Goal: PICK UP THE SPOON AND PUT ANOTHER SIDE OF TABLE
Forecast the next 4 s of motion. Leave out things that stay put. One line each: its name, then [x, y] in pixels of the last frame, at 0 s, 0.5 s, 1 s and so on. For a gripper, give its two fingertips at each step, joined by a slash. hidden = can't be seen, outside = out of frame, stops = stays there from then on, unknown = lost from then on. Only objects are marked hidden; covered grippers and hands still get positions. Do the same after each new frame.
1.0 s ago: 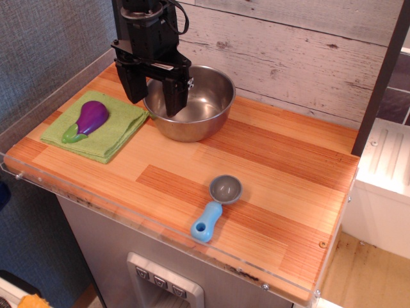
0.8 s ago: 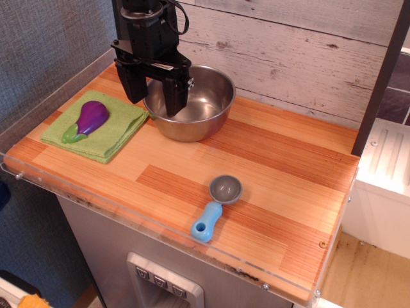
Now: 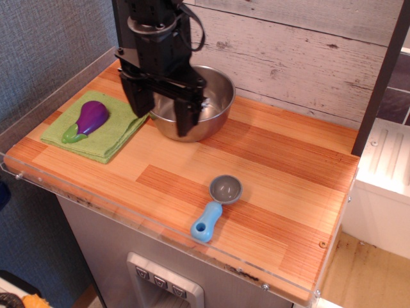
grey spoon with blue handle: [217, 207] [217, 207] [222, 210] [228, 204] [261, 168] [280, 140] [288, 130] stops
black robot gripper: [143, 115]/[183, 134] [199, 179]/[238, 200] [215, 200]/[247, 220] [222, 195]/[252, 214] [254, 162]/[286, 176] [271, 135]/[302, 146] [275, 126]/[309, 139] [265, 108]/[304, 121] [241, 88]/[282, 101]

